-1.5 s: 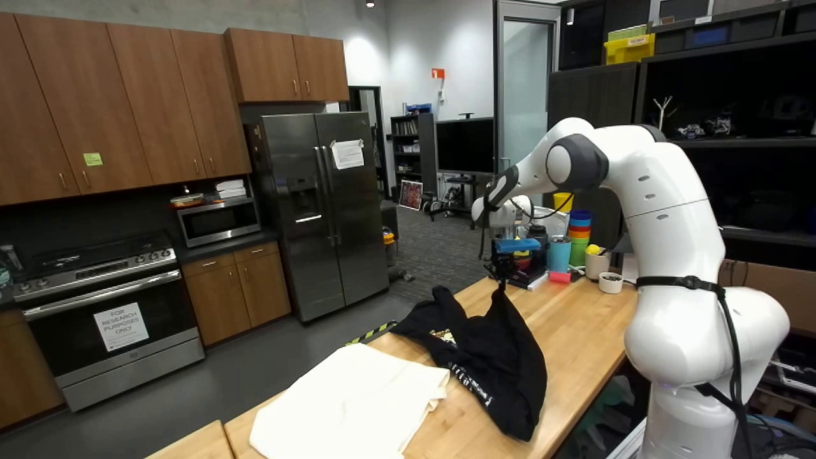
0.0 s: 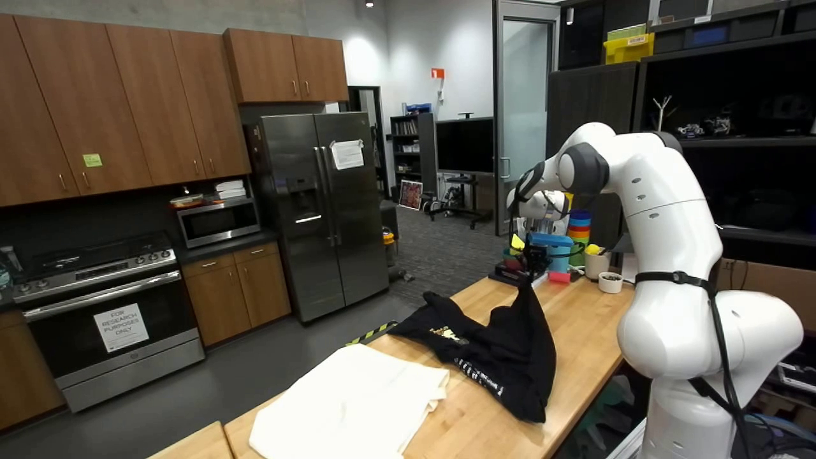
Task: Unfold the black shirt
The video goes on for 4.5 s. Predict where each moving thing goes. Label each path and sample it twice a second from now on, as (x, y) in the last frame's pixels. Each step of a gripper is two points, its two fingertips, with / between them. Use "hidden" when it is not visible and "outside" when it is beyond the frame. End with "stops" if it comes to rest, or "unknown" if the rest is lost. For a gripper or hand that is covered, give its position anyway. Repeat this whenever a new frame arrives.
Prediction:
gripper: (531, 282)/(530, 282) (531, 281)/(530, 281) (531, 280)/(531, 280) (534, 277)/(524, 276) (531, 264)/(509, 262) (500, 256)/(479, 260) (477, 257)/(457, 263) (457, 261)/(439, 272) (443, 270)/(426, 282) (435, 276)/(420, 291)

